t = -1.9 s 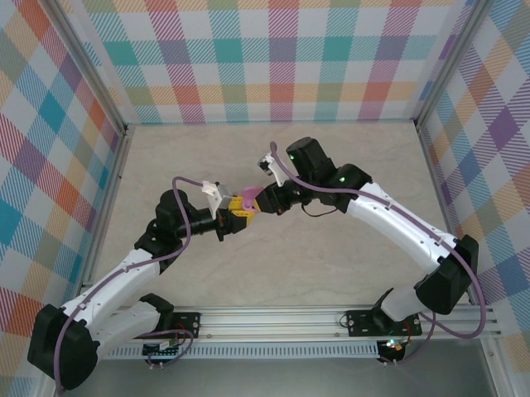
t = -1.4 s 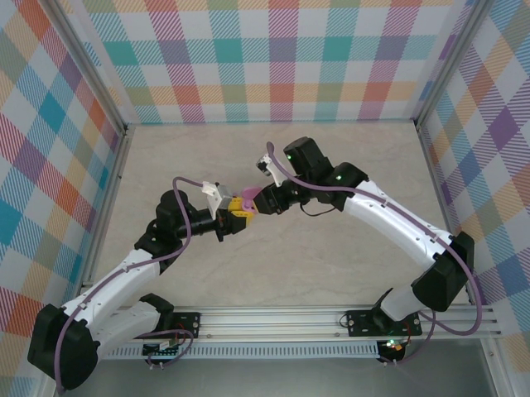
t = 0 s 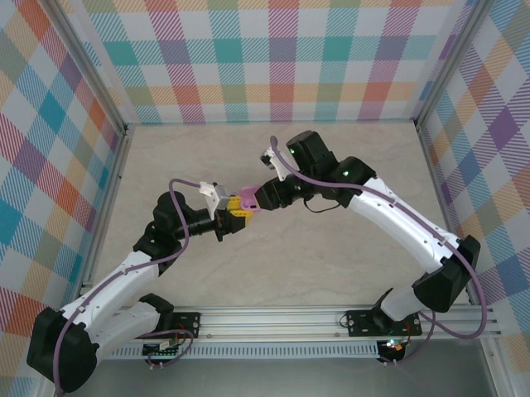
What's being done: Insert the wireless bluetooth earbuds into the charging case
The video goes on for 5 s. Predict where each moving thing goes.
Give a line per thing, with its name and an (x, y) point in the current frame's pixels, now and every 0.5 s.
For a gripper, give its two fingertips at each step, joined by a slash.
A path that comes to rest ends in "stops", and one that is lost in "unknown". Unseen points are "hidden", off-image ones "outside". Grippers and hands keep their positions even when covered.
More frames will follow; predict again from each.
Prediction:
purple charging case: (250, 198) (246, 200) (242, 201) (238, 202) (236, 204) stops
purple earbud: (246, 203) (242, 205) (237, 206) (233, 208) (232, 209) (231, 211) (230, 211) (229, 212) (229, 213) (229, 214) (232, 211)
robot's left gripper: (248, 204)/(252, 212) (243, 203)/(247, 210) (237, 206)/(241, 213) (234, 208)/(238, 216) (231, 210)/(237, 217) (231, 211)/(236, 219) (230, 211)/(235, 219) (230, 212)/(235, 220) (229, 214)/(235, 221) (229, 215)/(235, 222) (233, 212)/(238, 219)
robot's right gripper: (257, 198)/(265, 193) (278, 173)/(288, 172) (262, 177)/(271, 178) (243, 191)/(250, 190) (230, 191)/(237, 190) (231, 194)/(238, 193) (231, 194)/(238, 193) (231, 195)/(237, 194) (236, 195)/(241, 194) (248, 188)/(252, 188) (260, 170)/(265, 170)

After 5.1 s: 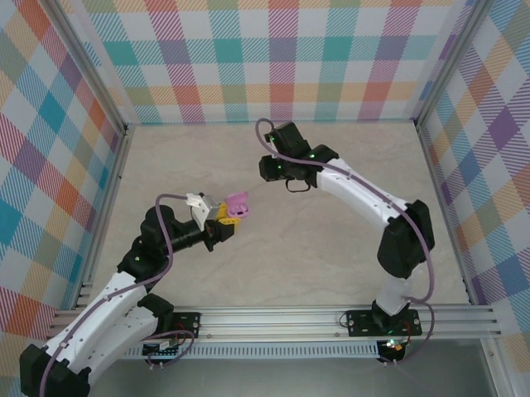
purple charging case: (237, 205) (242, 196) (244, 188) (245, 185) (245, 185) (244, 186) (243, 186) (248, 191) (248, 193) (248, 196) (246, 190)
purple earbud: (233, 210) (238, 200) (240, 193) hidden hidden hidden hidden (244, 197) (244, 197) hidden hidden
robot's left gripper: (234, 211)/(239, 218) (239, 202)/(244, 208) (242, 192)/(248, 198) (242, 192)/(248, 198) (242, 192)/(248, 198) (241, 192)/(247, 199) (241, 192)/(247, 198) (245, 197)/(249, 204) (245, 198)/(249, 206) (244, 198)/(248, 205) (242, 192)/(247, 199)
robot's right gripper: (263, 169)/(269, 168) (279, 168)/(285, 167) (263, 181)/(268, 179) (245, 187)/(250, 185) (240, 186)/(245, 184) (237, 188)/(245, 184) (237, 186)/(247, 181) (262, 148)/(276, 144) (253, 170)/(265, 167) (256, 189)/(267, 186) (272, 186)/(283, 191)

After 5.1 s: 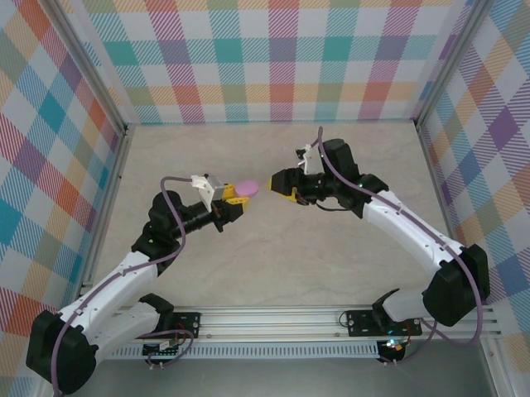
purple charging case: (246, 189) (246, 187) (247, 186) (245, 185) (246, 181) (255, 196) (260, 199) stops
robot's left gripper: (242, 190)/(247, 197) (244, 190)/(249, 196) (246, 187)/(251, 194) (241, 183)/(253, 199) (210, 184)/(236, 200) (191, 200)/(220, 208) (192, 202)/(221, 209) (185, 193)/(215, 198) (173, 188)/(203, 189) (166, 197)/(195, 196) (168, 201)/(196, 199)
robot's right gripper: (268, 186)/(278, 192) (254, 174)/(258, 184) (248, 182)/(251, 190) (247, 181)/(249, 186) (247, 171)/(251, 175) (253, 197)/(258, 200) (259, 197)/(269, 200) (268, 179)/(286, 180) (320, 164)/(350, 165) (374, 189)/(404, 196) (364, 179)/(394, 182)

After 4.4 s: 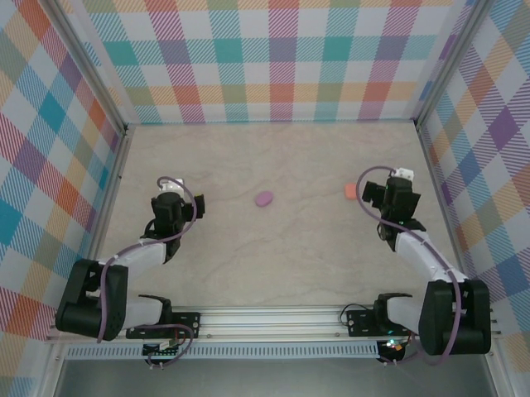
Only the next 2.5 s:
robot's right gripper: (374, 184)/(404, 192) (366, 178)/(395, 182) (362, 194)/(390, 199) (360, 187)/(388, 191) (356, 188)/(384, 191) (356, 188)/(384, 191)

